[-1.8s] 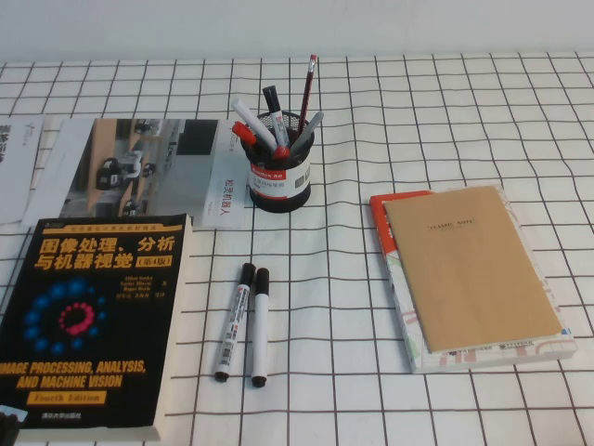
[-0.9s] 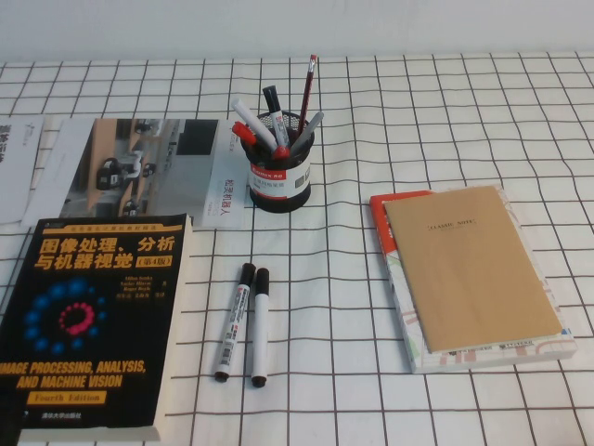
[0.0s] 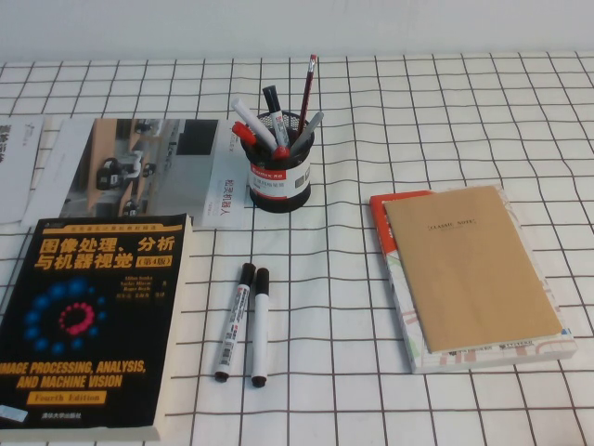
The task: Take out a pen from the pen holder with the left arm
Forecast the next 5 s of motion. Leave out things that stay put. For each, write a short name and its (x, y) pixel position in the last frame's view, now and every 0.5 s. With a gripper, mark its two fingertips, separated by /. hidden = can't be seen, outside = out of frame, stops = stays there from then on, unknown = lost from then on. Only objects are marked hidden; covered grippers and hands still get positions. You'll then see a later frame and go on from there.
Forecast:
red and black pen: (265, 158) (265, 158) (265, 158) (265, 158) (265, 158) (265, 158) (265, 156) (265, 143) (265, 131) (255, 153) (233, 227)
black robot gripper: outside (2, 214)/(17, 215) (95, 158)/(112, 162) (145, 142)/(184, 154) (195, 128)/(238, 133) (219, 125)/(256, 126) (232, 122)/(263, 122) (232, 107)/(258, 109) (232, 92)/(254, 96) (228, 110)/(245, 117) (218, 180)/(229, 189)

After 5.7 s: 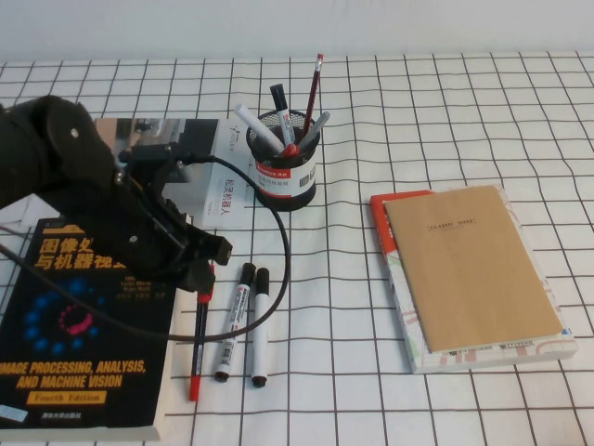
red and black pen: (201, 331) (212, 333) (214, 324) (200, 322) (194, 321) stops
black robot gripper: (204, 277)/(206, 289) (226, 282)/(226, 294) (228, 273)/(229, 283) (182, 245)/(207, 253) (104, 207)/(135, 219) (33, 226)/(53, 233) (10, 298)/(32, 303) outside outside outside outside

